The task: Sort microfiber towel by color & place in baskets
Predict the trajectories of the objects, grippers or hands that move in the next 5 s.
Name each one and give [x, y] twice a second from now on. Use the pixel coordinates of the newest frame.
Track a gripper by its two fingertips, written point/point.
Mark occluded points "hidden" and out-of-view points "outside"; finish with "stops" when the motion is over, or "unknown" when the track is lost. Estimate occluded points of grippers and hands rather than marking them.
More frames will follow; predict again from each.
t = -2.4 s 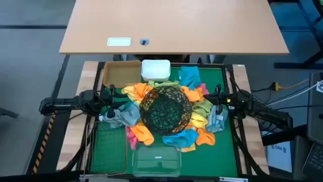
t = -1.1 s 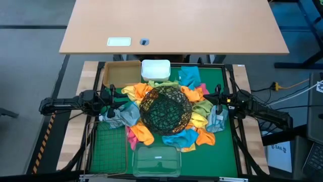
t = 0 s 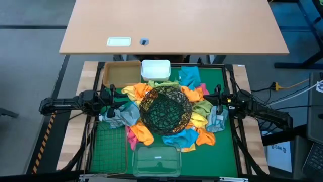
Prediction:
orange towel: [192, 94] [192, 94] [192, 94] [192, 94] [191, 93] [186, 83] [181, 74] [171, 65] [162, 60] [155, 69] [159, 94]
robot's right gripper: [203, 97]/[203, 96] [206, 97]/[205, 90] [199, 94]/[201, 87] [194, 99]/[197, 92] [195, 99]/[196, 95] [192, 93]/[192, 92] [191, 72]/[192, 71] [179, 58]/[179, 58] [166, 51]/[166, 50] [163, 61]/[163, 60] [166, 89]/[166, 88]

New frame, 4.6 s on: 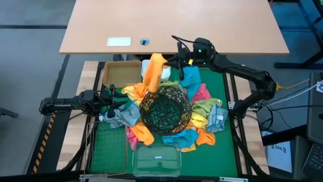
orange towel: [154, 72] [160, 95] [165, 103] [167, 107] stops
orange towel: [143, 92] [143, 92] [143, 92] [143, 92] [143, 92] [143, 92] [143, 92] [144, 92] [145, 88] [151, 80] [158, 86]
robot's left gripper: [128, 97]/[128, 102] [128, 97]/[128, 102] [126, 91]/[127, 95] [127, 86]/[128, 90] [131, 82]/[133, 86] [139, 80]/[141, 84] [143, 82]/[145, 85] [143, 85]/[144, 87] [146, 77]/[146, 78] [154, 66]/[154, 66] [155, 73]/[155, 73]
robot's right gripper: [163, 64]/[163, 64] [167, 92]/[166, 91] [170, 97]/[169, 90] [173, 92]/[173, 83] [175, 90]/[175, 81] [182, 91]/[182, 82] [182, 91]/[182, 82] [182, 91]/[182, 82] [187, 91]/[186, 82] [194, 95]/[193, 85] [196, 98]/[197, 90]

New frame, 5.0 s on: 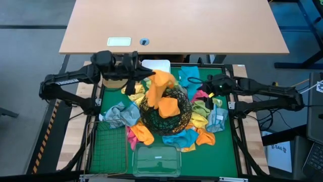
orange towel: [158, 86] [156, 103] [158, 112] [161, 114] stops
bright blue towel: [190, 79] [190, 79] [190, 79] [190, 79] [190, 79] [190, 79] [190, 79] [189, 80] [187, 81] [184, 85] [181, 90]
robot's left gripper: [155, 73]/[155, 73] [155, 86]/[155, 86] [169, 101]/[169, 101] [167, 108]/[167, 109] [167, 107]/[167, 111] [167, 108]/[167, 112] [167, 109]/[167, 113] [167, 101]/[167, 105] [176, 85]/[177, 89] [178, 75]/[179, 80] [181, 82]/[181, 87]
robot's right gripper: [196, 98]/[197, 90] [198, 91]/[201, 83] [198, 93]/[200, 85] [198, 90]/[201, 82] [193, 85]/[196, 77] [192, 87]/[194, 80] [192, 83]/[192, 83] [193, 77]/[193, 77] [191, 74]/[191, 74] [188, 76]/[188, 76] [185, 85]/[185, 84]

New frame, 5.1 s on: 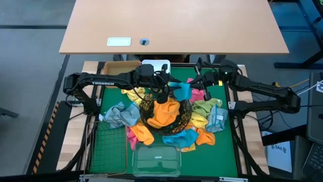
bright blue towel: [181, 90] [180, 93] [173, 85] [150, 73] [126, 68] [121, 75] stops
robot's left gripper: [181, 83]/[181, 88] [181, 87]/[181, 89] [174, 77]/[174, 77] [143, 55]/[143, 55] [124, 59]/[124, 59] [118, 70]/[118, 70] [120, 66]/[120, 66] [117, 65]/[121, 67] [125, 83]/[128, 85] [128, 100]/[130, 103] [136, 112]/[137, 116]
robot's right gripper: [185, 86]/[185, 86] [183, 86]/[183, 85] [183, 82]/[183, 76] [189, 87]/[190, 80] [191, 90]/[191, 83] stops

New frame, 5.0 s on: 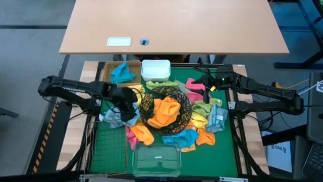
pale blue towel: [122, 115] [122, 115] [121, 115] [124, 107] [128, 96] [126, 68] [124, 61] [126, 58] [128, 54] [126, 62] [124, 71]
robot's left gripper: [136, 112]/[137, 116] [137, 119]/[138, 123] [135, 116]/[136, 120] [136, 114]/[136, 114] [130, 78]/[130, 78] [117, 40]/[117, 40] [116, 35]/[116, 35] [122, 26]/[122, 26] [121, 39]/[121, 39] [108, 51]/[108, 51] [119, 64]/[119, 64]

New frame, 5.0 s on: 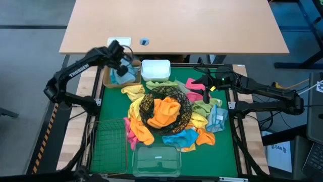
pink towel: [197, 90] [197, 90] [197, 90] [197, 90] [197, 90] [197, 90] [197, 90] [197, 90] [194, 86] [186, 75] [178, 64]
robot's left gripper: [119, 64]/[119, 64] [118, 76]/[118, 76] [118, 75]/[120, 77] [124, 69]/[127, 72] [134, 73]/[137, 76] [136, 76]/[138, 79] [137, 76]/[139, 80] [137, 76]/[139, 80] [137, 76]/[139, 80] [139, 75]/[141, 78] [145, 72]/[148, 76]
robot's right gripper: [191, 90]/[191, 84] [191, 90]/[191, 84] [191, 90]/[191, 84] [193, 83]/[196, 77] [198, 82]/[201, 77] [197, 88]/[199, 83] [197, 89]/[200, 85] [198, 88]/[198, 88] [198, 84]/[198, 84] [189, 64]/[189, 63] [180, 44]/[180, 44]

